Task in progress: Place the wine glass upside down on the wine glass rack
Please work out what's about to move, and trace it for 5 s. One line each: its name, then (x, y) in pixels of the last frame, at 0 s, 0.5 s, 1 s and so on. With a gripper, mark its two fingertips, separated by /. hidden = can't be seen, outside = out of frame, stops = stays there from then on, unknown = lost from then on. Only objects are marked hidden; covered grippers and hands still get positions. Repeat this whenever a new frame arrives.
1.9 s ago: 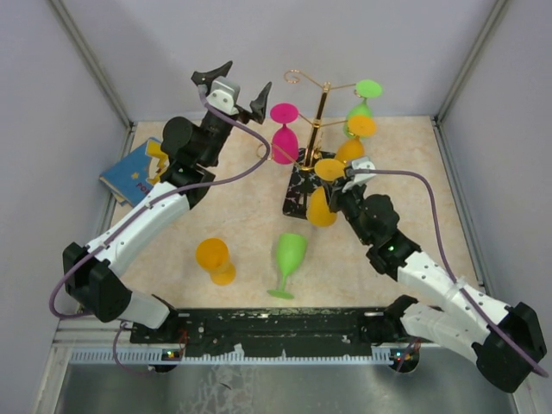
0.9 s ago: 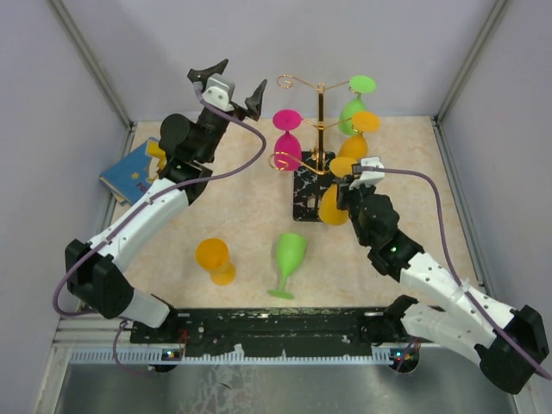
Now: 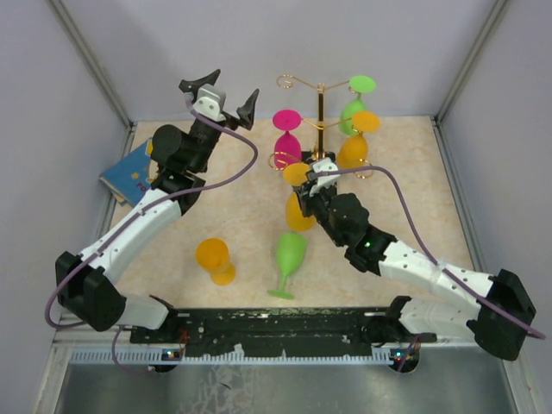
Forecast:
orange wine glass: (299, 199) (293, 192) (287, 185) (284, 182) (277, 183) (271, 172) (273, 172) stops
robot's left gripper: (220, 71)/(256, 88) (218, 70)/(255, 87) (217, 72)/(254, 89) (216, 74)/(253, 91) (212, 75)/(249, 92) (212, 76)/(249, 93) (212, 78)/(249, 94) (210, 79)/(247, 94) (207, 83)/(244, 97) (188, 117)/(223, 122) (230, 159)/(257, 175)
robot's right gripper: (295, 182)/(298, 181) (290, 177)/(292, 175) (283, 169)/(286, 167) (278, 165)/(280, 164) (271, 167)/(275, 164) (264, 171)/(273, 165) (262, 175)/(272, 167) (277, 185)/(289, 175) (286, 174)/(303, 163) (298, 91)/(319, 88) (314, 115)/(336, 111)

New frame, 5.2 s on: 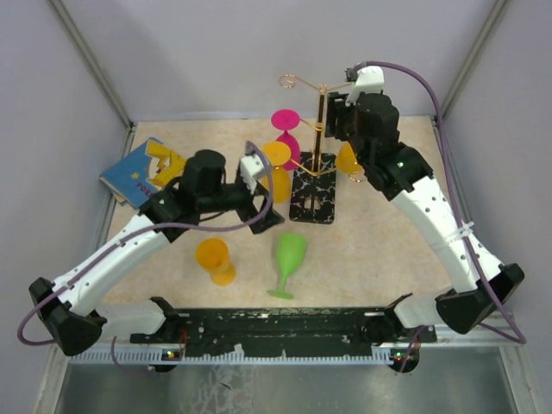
green wine glass: (289, 260) (289, 260) (289, 260) (289, 260) (289, 260) (289, 260) (289, 260) (287, 260) (280, 256) (319, 239) (332, 230)
robot's left gripper: (269, 194)/(284, 220) (290, 231)/(299, 259) (278, 254)/(295, 275) (276, 264)/(303, 274) (267, 281)/(288, 302) (267, 273)/(283, 296) (278, 285)/(284, 297) (280, 290)/(283, 297) (285, 290)/(285, 290) (325, 265)/(325, 265) (324, 253)/(324, 253)
robot's right gripper: (330, 112)/(353, 109) (338, 111)/(364, 110) (353, 107)/(380, 107) (350, 116)/(376, 115) (350, 119)/(377, 117) (351, 118)/(378, 117) (352, 118)/(379, 118) (354, 119)/(382, 118) (355, 120)/(383, 119) (344, 121)/(373, 118) (363, 88)/(394, 86)

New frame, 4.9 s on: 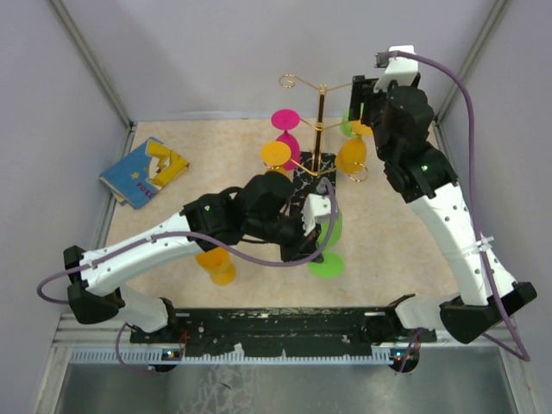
green wine glass: (328, 237) (361, 177) (337, 103) (288, 61) (277, 53) (257, 48) (261, 54) (280, 67) (288, 71) (291, 74) (291, 75)
robot's left gripper: (323, 259)/(323, 259) (346, 206)/(346, 206) (326, 141)/(326, 141) (281, 75)/(281, 75) (266, 53)/(266, 53) (244, 48)/(244, 48) (244, 48)/(244, 48) (267, 59)/(267, 59) (280, 64)/(280, 64) stops
robot's right gripper: (358, 91)/(389, 89) (385, 85)/(418, 87) (417, 97)/(453, 104) (375, 97)/(413, 92) (321, 115)/(353, 91) (303, 108)/(328, 78) (286, 97)/(307, 66) (274, 87)/(291, 59) (273, 76)/(284, 61) (276, 71)/(284, 60) (279, 73)/(285, 65)

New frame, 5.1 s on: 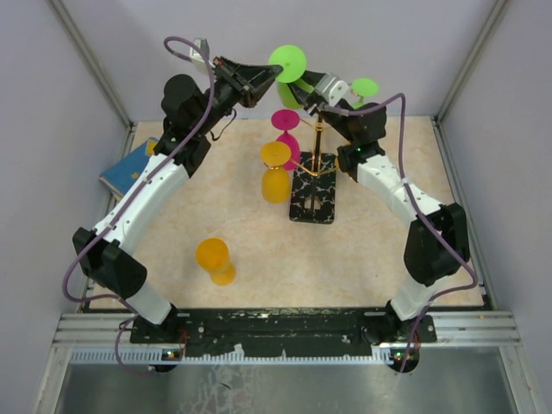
green wine glass: (291, 75) (292, 77) (285, 68) (279, 59) (286, 66) (289, 70) (287, 72) (286, 73) (292, 66) (320, 62) (346, 108)
robot's left gripper: (281, 67)/(281, 67) (281, 69)/(281, 69) (266, 55)/(266, 55) (264, 51)/(264, 51) (273, 59)/(273, 59) (275, 61)/(275, 61) (278, 65)/(278, 65) (277, 64)/(277, 62) (277, 68)/(274, 58) (269, 63)/(267, 53) (237, 47)/(245, 41)
robot's right gripper: (281, 71)/(285, 65) (287, 71)/(289, 69) (286, 78)/(293, 71) (283, 80)/(297, 65) (283, 77)/(297, 61) (281, 69)/(292, 56) (280, 69)/(284, 65) (281, 66)/(282, 64) (285, 62)/(286, 60) (312, 45)/(314, 43) (349, 97)/(351, 95)

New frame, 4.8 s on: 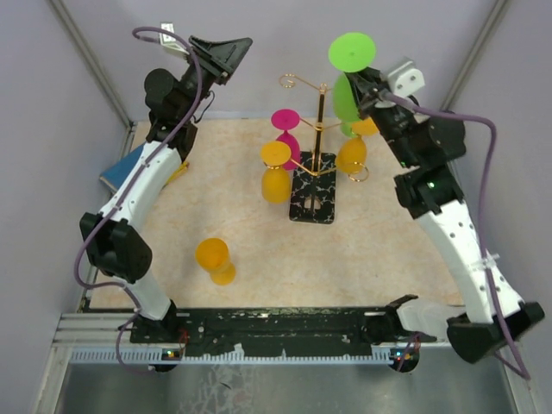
orange wine glass: (276, 173) (276, 173) (276, 173) (276, 173) (276, 173) (276, 173) (276, 173) (276, 173) (278, 174) (283, 177) (288, 179)
green wine glass: (350, 75) (338, 161) (337, 205) (344, 215) (346, 217) (345, 215) (344, 210) (344, 204) (345, 198) (351, 194) (357, 189)
robot's left gripper: (246, 47)/(250, 40) (234, 48)/(242, 43) (228, 49)/(237, 43) (224, 48)/(234, 42) (218, 48)/(228, 42) (216, 47)/(227, 42) stops
robot's right gripper: (347, 63)/(349, 61) (332, 145)/(334, 143) (330, 185)/(332, 184) (341, 198)/(342, 197) (344, 199)/(346, 198) (340, 199)/(342, 198) (344, 190)/(345, 189) (347, 187)/(348, 186) (344, 182)/(345, 182) (351, 176)/(353, 175) (361, 173)/(363, 173)

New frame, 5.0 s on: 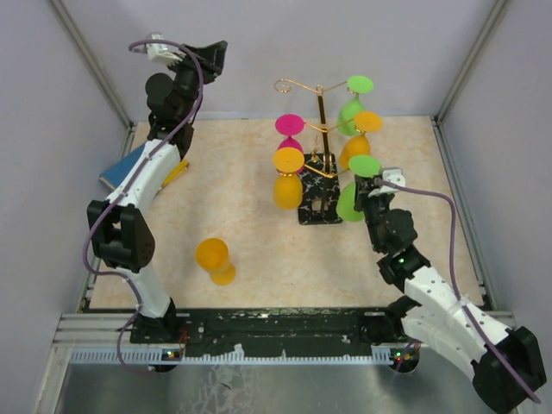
orange wine glass: (288, 179) (289, 180) (294, 185) (298, 188) (300, 189) (302, 189) stops
green wine glass: (357, 189) (363, 188) (369, 192) (373, 192) (374, 190) (379, 190) (384, 192) (384, 198) (375, 196) stops
gold rack with black marble base: (320, 167) (321, 168) (325, 172) (328, 173) stops
pink wine glass: (290, 144) (291, 144) (294, 150) (296, 152) stops
robot's left gripper: (213, 47)/(223, 41) (213, 46)/(222, 41) (212, 46)/(221, 40) (213, 48)/(222, 43) (213, 49)/(222, 44) (214, 49)/(223, 44) (215, 47)/(223, 43) (215, 48)/(223, 43) (215, 53)/(224, 48) (210, 52)/(221, 49) (203, 57)/(217, 54)
robot's right gripper: (361, 173)/(363, 173) (370, 172)/(372, 172) (378, 180)/(380, 180) (378, 177)/(380, 177) (382, 176)/(384, 176) (387, 177)/(389, 177) (393, 179)/(396, 179) (392, 184)/(394, 185) (378, 182)/(380, 182) (375, 191)/(393, 190) (405, 193)/(432, 193)

